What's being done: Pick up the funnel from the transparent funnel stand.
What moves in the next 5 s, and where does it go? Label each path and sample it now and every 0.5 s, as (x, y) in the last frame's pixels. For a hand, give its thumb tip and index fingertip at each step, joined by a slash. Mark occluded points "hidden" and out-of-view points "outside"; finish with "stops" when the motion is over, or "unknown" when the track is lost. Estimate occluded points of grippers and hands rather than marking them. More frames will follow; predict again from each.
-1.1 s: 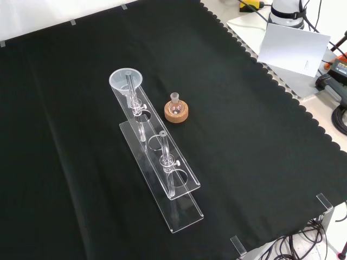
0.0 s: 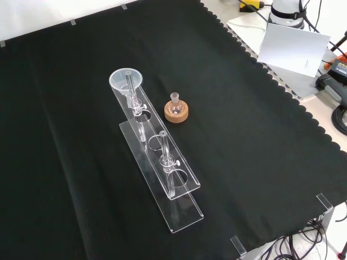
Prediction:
five-fingered robot hand: outside outside (151, 10)/(115, 9) (150, 22)/(112, 21) (149, 42)/(107, 40) (151, 62)/(102, 60) (153, 72)/(102, 72) (154, 80)/(103, 82) (154, 86)/(105, 90) (153, 87)/(105, 92) (151, 87)/(106, 92)

